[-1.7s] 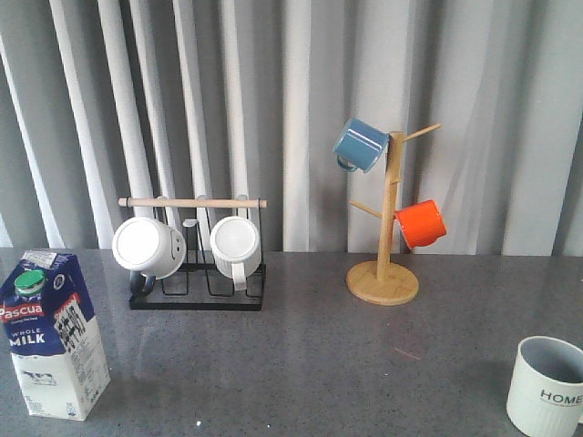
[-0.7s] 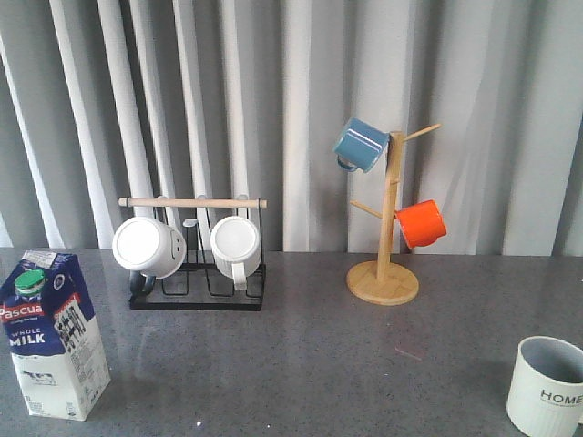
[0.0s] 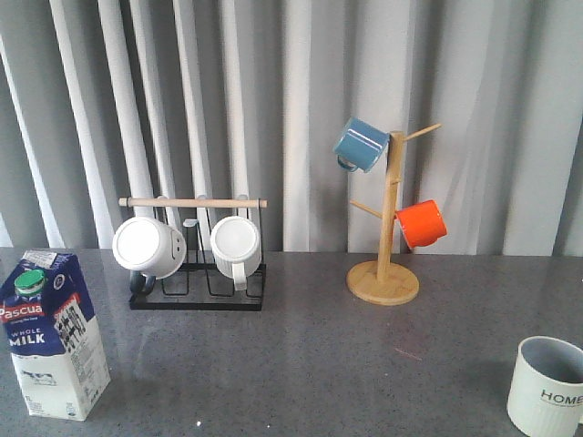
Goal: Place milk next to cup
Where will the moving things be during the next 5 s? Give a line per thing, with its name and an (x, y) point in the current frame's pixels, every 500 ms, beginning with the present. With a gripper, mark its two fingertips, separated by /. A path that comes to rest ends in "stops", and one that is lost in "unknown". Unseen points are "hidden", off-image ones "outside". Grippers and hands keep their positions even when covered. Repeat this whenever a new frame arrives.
white HOME mug: (551, 387) (551, 387) (551, 387) (551, 387) (551, 387) (551, 387) (551, 387) (551, 387) (547, 382) (542, 375) (421, 355)
robot's right gripper: outside outside outside outside outside outside outside outside outside outside (460, 341)/(463, 341)

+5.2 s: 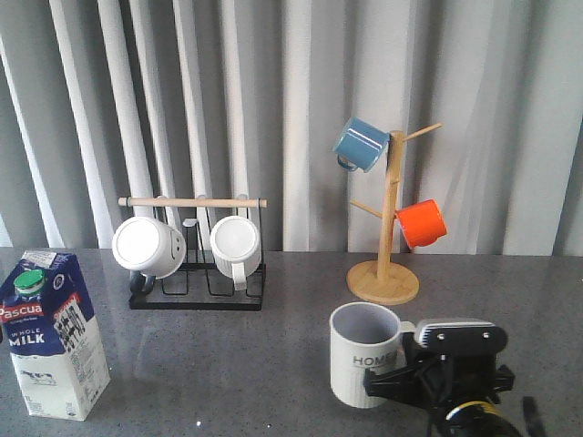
white HOME mug: (367, 354) (328, 371) stops
blue and white milk carton: (56, 337) (56, 337) (56, 337) (56, 337) (56, 337) (56, 337) (56, 337) (55, 336) (55, 332) (68, 324) (177, 307)
robot's left gripper: outside outside outside outside outside outside outside/(32, 242) (7, 281)/(68, 278) (37, 288)/(65, 287) (48, 286)/(76, 283) (137, 264)/(167, 261)
robot's right gripper: (408, 340)/(411, 340) (368, 361)/(377, 361) (388, 362)/(416, 355) (507, 207)/(538, 200) (555, 182)/(555, 182) stops

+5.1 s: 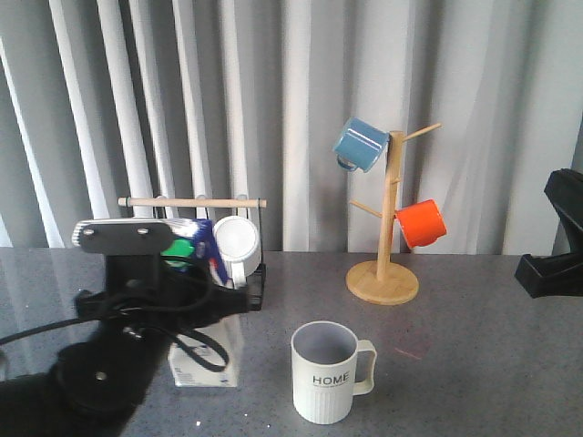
blue and white milk carton: (200, 304) (245, 342) (250, 343) stops
robot's left gripper: (175, 267)/(205, 266) (232, 303)/(260, 304) (233, 303)/(261, 304) (232, 304)/(265, 304) (197, 240)/(257, 237) (157, 152)/(157, 152) (389, 187)/(389, 187) (145, 394)/(145, 394) outside outside outside

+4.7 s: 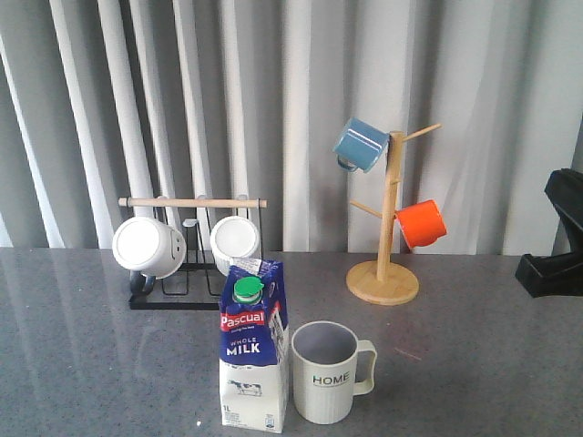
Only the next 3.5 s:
robot's right gripper: (555, 182)/(555, 182) (555, 182)/(555, 182) (569, 214)/(569, 214) outside outside outside stops

